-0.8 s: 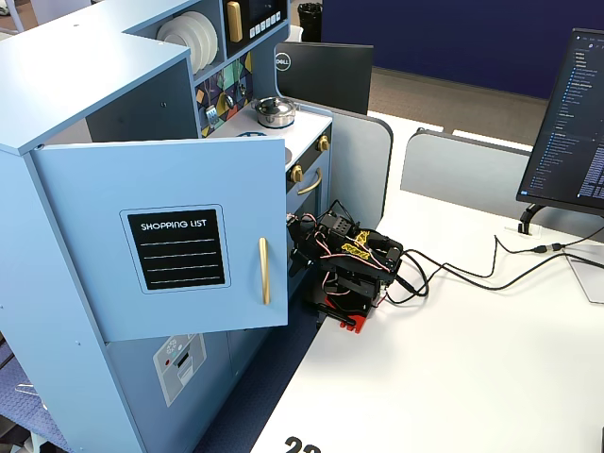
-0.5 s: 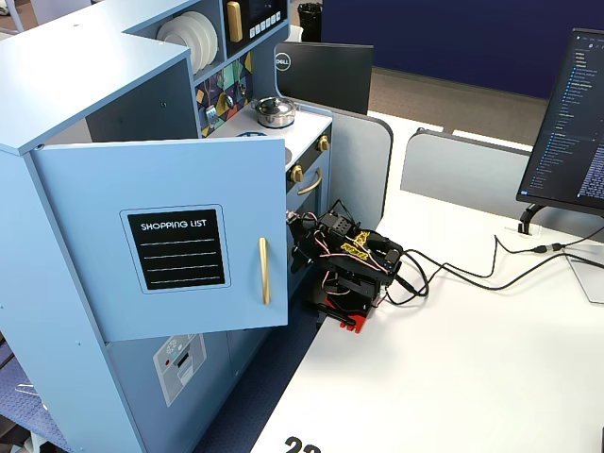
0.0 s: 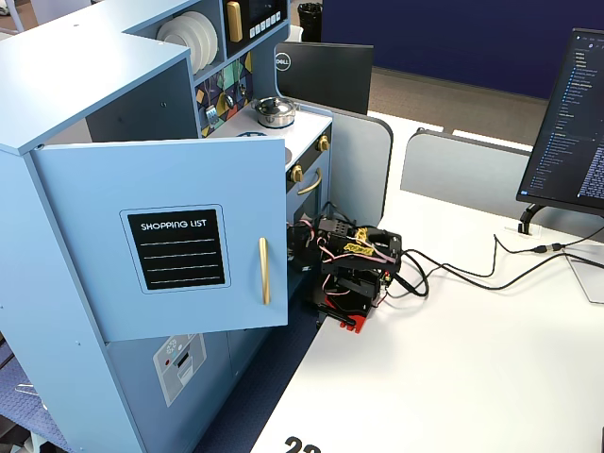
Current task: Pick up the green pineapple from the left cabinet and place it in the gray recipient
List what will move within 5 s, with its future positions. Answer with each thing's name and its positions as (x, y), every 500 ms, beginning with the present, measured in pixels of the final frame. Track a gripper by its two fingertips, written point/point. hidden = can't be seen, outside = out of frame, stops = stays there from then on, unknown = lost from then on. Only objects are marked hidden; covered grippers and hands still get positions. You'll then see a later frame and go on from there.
black robot gripper: (247, 268)/(245, 262) (236, 247)/(235, 226) (215, 246)/(215, 224) (196, 245)/(195, 223) (187, 239)/(188, 227) (214, 225)/(215, 213) (223, 200)/(225, 189) (220, 167)/(224, 157) (212, 160)/(217, 144) (223, 170)/(227, 150) (244, 209)/(245, 196)

